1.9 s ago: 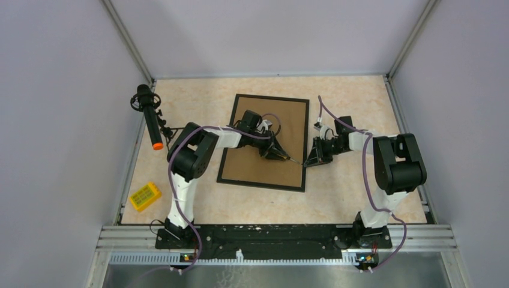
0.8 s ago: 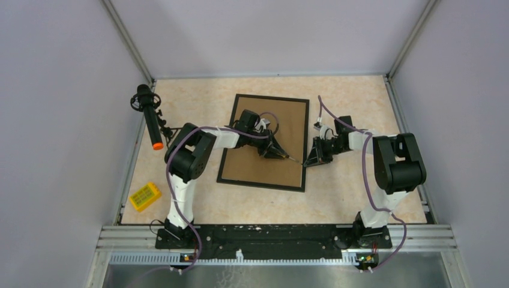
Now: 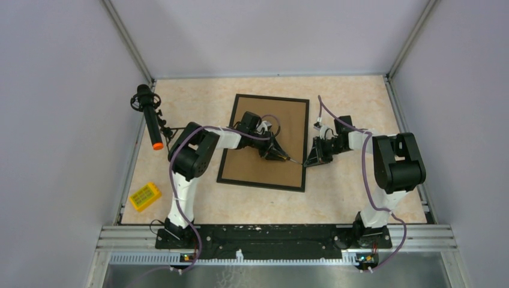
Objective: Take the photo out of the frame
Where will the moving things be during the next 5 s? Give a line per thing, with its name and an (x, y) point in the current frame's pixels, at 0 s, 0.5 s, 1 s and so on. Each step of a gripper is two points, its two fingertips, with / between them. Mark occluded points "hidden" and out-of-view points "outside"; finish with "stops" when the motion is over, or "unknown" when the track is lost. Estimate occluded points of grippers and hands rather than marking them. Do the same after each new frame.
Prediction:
yellow-handled screwdriver: (288, 158) (289, 158) (290, 157) (292, 155) (296, 155) (299, 152) (302, 149) (287, 132) (276, 121) (273, 118) (278, 126)
robot's left gripper: (286, 159)/(288, 157) (288, 159)/(289, 157) (289, 158)/(291, 156) (293, 157)/(295, 156) (299, 158)/(302, 157) (306, 169)/(309, 169) (305, 159)/(308, 158) (286, 136)/(288, 135) (273, 128)/(276, 128) (268, 124)/(270, 124) (274, 135)/(275, 136)
robot's right gripper: (305, 165)/(306, 165) (304, 165)/(305, 165) (304, 165)/(305, 165) (304, 165)/(305, 165) (304, 165)/(305, 165) (304, 165)/(305, 165) (307, 160)/(310, 160) (306, 152)/(314, 150) (307, 159)/(310, 159) (308, 159)/(311, 159) (304, 133)/(313, 118)

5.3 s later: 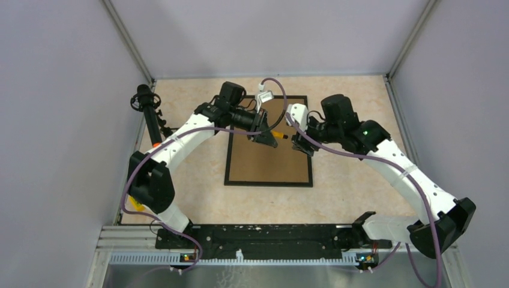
yellow-handled screwdriver: (282, 136) (279, 140) (278, 141) (270, 153) (268, 168) (269, 163) hidden hidden hidden hidden (173, 144)
robot's left gripper: (277, 144)/(277, 144) (279, 149)/(279, 149) (280, 148)/(282, 150) (262, 127)/(266, 137) (279, 171)/(280, 176) (277, 169)/(277, 169) (221, 149)/(222, 150) (182, 145)/(183, 145) (177, 143)/(184, 149) (207, 134)/(220, 149) (259, 155)/(261, 172)
robot's right gripper: (294, 145)/(298, 132) (290, 144)/(290, 143) (290, 145)/(290, 145) (293, 150)/(293, 150) (292, 163)/(292, 163) (297, 171)/(290, 152) (305, 169)/(301, 144) (306, 168)/(304, 142) (304, 165)/(305, 138) (313, 132)/(330, 110) (319, 134)/(340, 126)

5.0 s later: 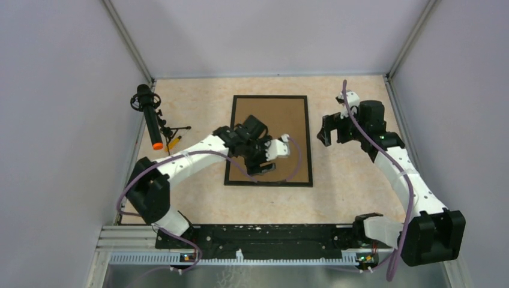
black picture frame: (269, 140) (269, 140) (269, 140) (269, 139) (271, 139) (272, 138) (273, 137) (277, 132) (299, 103) (295, 105) (281, 118)
brown backing board: (269, 140) (269, 140) (269, 140) (269, 139) (271, 139) (272, 138) (273, 137) (277, 132) (299, 103) hidden hidden
robot's left gripper: (260, 157)/(262, 174) (268, 179)/(268, 192) (268, 181)/(268, 186) (269, 184)/(269, 184) (273, 182)/(273, 182) (274, 182)/(274, 182) (275, 180)/(275, 180) (270, 156)/(277, 177) (250, 119)/(264, 134) (228, 106)/(243, 113) (219, 99)/(234, 103)
robot's right gripper: (319, 135)/(340, 127) (318, 140)/(336, 140) (315, 143)/(331, 145) (315, 143)/(330, 145) (308, 153)/(318, 160) (300, 157)/(302, 165) (300, 165)/(300, 167) (304, 156)/(305, 157) (322, 132)/(324, 133) (334, 106)/(336, 104) (320, 129)/(321, 127)

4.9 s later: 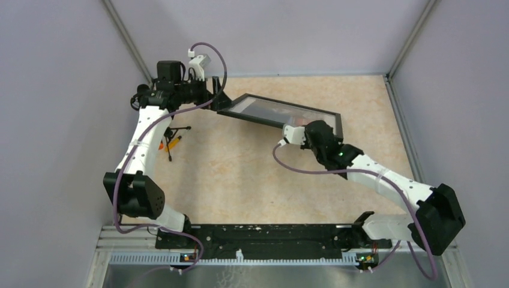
black picture frame: (282, 116) (278, 131) (276, 136) (272, 141) (268, 146) (267, 148) (267, 148) (269, 148) (273, 148) (276, 152) (276, 157)
cat photo with white border: (283, 116) (278, 131) (276, 136) (272, 141) (268, 146) (267, 148) (267, 148) (269, 148) (273, 148) (276, 153) (275, 157)
robot's left gripper: (219, 100)/(233, 104) (220, 98)/(234, 102) (222, 105)/(235, 109) (222, 106)/(236, 110) (224, 112)/(236, 117) (228, 146)/(239, 159) (219, 171)/(227, 186) (221, 169)/(229, 185) (225, 155)/(233, 170) (225, 146)/(234, 160) (224, 144)/(233, 158)
robot's right gripper: (322, 128)/(322, 125) (314, 149)/(314, 147) (310, 159)/(310, 157) (302, 172)/(302, 155) (293, 196)/(292, 171) (297, 136)/(309, 119) (292, 115)/(305, 106) (290, 126)/(302, 119) (302, 146)/(313, 140) (307, 165)/(319, 158) (308, 187)/(318, 179)

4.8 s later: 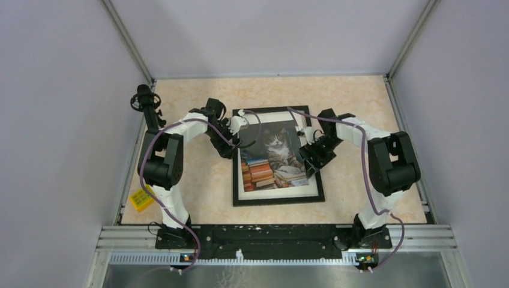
black picture frame: (275, 155) (278, 161) (274, 160) (274, 160) (274, 159) (274, 151) (274, 152) (274, 145) (274, 137) (274, 131) (274, 131)
cat photo with white border: (275, 155) (275, 161) (273, 160) (273, 160) (273, 160) (273, 160) (273, 161) (272, 154) (272, 146) stops
brown backing board: hidden hidden hidden hidden hidden (274, 161) (274, 162) (274, 155) (274, 147) stops
robot's left gripper: (224, 145)/(233, 158) (227, 146)/(239, 156) (228, 147)/(243, 152) (228, 154)/(240, 157) (234, 156)/(236, 157) (236, 146)/(236, 146) (237, 148)/(237, 148) (237, 140)/(237, 140) (237, 132)/(237, 132) (231, 125)/(239, 126) (223, 130)/(235, 142)
robot's right gripper: (307, 177)/(318, 168) (308, 181)/(321, 176) (306, 164)/(317, 160) (310, 161)/(319, 159) (314, 158)/(315, 158) (315, 151)/(316, 151) (315, 152)/(316, 152) (314, 146)/(315, 146) (313, 136)/(315, 136) (310, 125)/(322, 124) (306, 135)/(317, 132)

